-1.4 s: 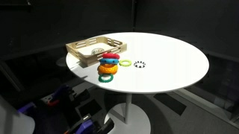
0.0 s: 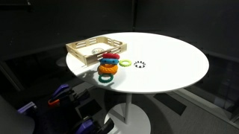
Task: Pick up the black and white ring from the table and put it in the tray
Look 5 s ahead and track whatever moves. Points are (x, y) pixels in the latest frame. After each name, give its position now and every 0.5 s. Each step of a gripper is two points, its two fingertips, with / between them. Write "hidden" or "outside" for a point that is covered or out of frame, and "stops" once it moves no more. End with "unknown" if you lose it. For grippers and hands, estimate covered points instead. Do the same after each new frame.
black and white ring: (140, 64) (140, 64) (140, 64) (140, 64) (140, 64) (140, 64) (140, 64) (140, 64) (140, 64) (140, 58) (133, 46)
gripper: outside (143, 19)/(130, 17) (144, 42)/(133, 37) (145, 53)/(135, 47) (146, 57)/(136, 51) (144, 62)/(135, 56) (146, 65)/(137, 59) (147, 67)/(138, 61) (145, 67)/(139, 63) (145, 62)/(139, 58) (138, 47)/(132, 44)

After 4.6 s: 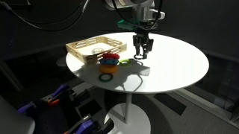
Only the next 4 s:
black and white ring: (140, 57) (131, 43) (119, 36) (108, 34) (100, 42) (98, 51) stops
gripper: (144, 59)/(138, 56) (136, 44)/(130, 42) (125, 35)/(119, 34) (114, 35)/(108, 34) (106, 43)/(100, 42) (105, 46)/(96, 45) (113, 40)/(104, 39) (119, 21)/(109, 21) (119, 2)/(109, 4)

